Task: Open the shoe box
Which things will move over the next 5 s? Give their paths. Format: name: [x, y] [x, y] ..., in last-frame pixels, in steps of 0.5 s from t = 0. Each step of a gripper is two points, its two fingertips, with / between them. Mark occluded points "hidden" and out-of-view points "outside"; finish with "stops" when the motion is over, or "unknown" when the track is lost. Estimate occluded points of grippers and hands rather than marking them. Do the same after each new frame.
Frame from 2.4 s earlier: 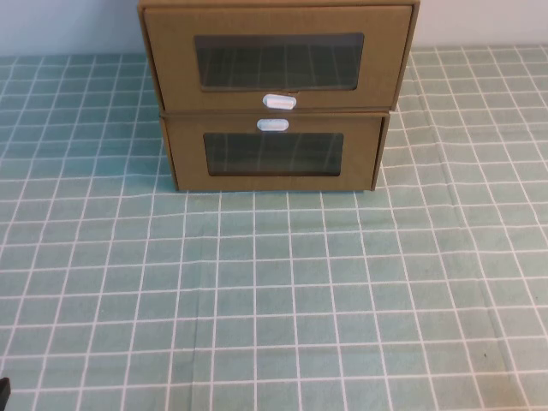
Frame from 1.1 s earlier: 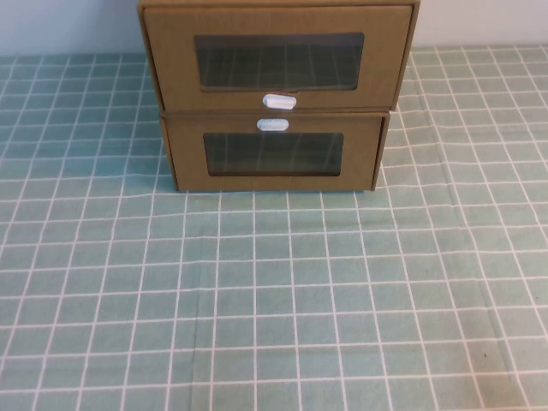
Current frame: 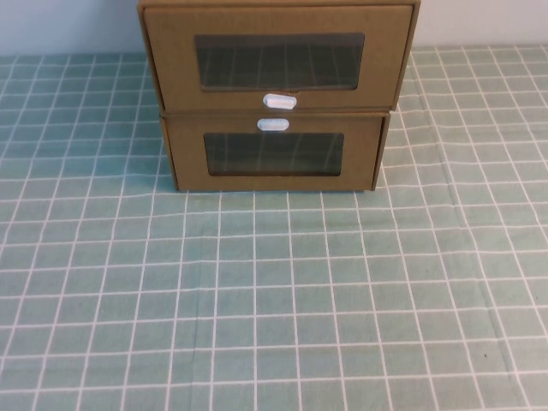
brown cardboard shoe box drawer with window and white handle: [279, 43] [279, 43] [279, 43] [280, 43] [281, 48] [283, 57] [284, 57] [285, 54] [288, 57] [287, 80] [290, 117]
left gripper: outside outside outside outside [238, 0]/[241, 1] [255, 0]/[259, 4] [256, 0]/[260, 4] [257, 0]/[261, 3] [260, 0]/[264, 3] outside outside
right gripper: outside outside outside [384, 96]/[348, 158] [333, 99]/[312, 149] [292, 114]/[285, 138] [287, 112]/[284, 124] [287, 106]/[285, 117] [289, 111]/[287, 122] [286, 156]/[283, 167] [288, 213]/[285, 226]

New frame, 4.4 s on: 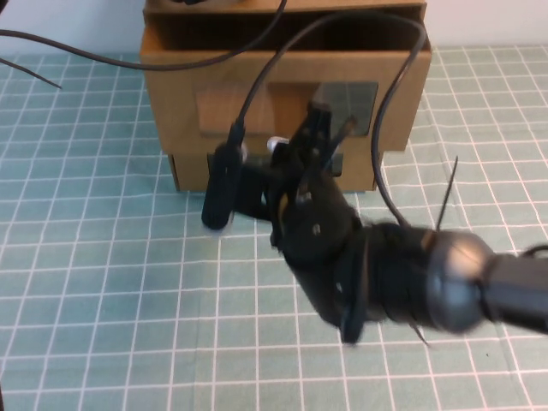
brown cardboard shoe box drawer with window and white handle: [286, 71] [289, 117] stops
right gripper: [285, 142]/[283, 152] [288, 213]/[285, 223] [291, 210]/[283, 236] [289, 210]/[240, 289] outside outside outside outside outside outside outside

